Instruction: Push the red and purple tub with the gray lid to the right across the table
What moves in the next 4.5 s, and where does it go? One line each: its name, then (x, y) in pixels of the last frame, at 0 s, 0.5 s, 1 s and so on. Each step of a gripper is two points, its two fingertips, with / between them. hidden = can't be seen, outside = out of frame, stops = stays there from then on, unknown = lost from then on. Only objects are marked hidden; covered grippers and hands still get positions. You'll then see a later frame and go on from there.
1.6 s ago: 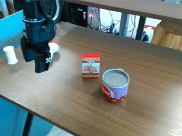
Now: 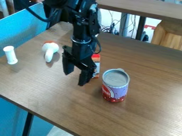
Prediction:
red and purple tub with gray lid: (115, 85) (117, 85) (123, 85) (131, 84) (134, 82) (138, 82) (145, 83) (151, 83) (153, 83) (154, 83)
black robot gripper: (68, 74)/(81, 85) (76, 76)/(92, 86) (86, 80)/(102, 88) (99, 84)/(114, 92) (109, 84)/(123, 93) (117, 82)/(128, 93) (125, 81)/(135, 93) (128, 80)/(137, 92) (126, 80)/(134, 92) (124, 80)/(131, 91)

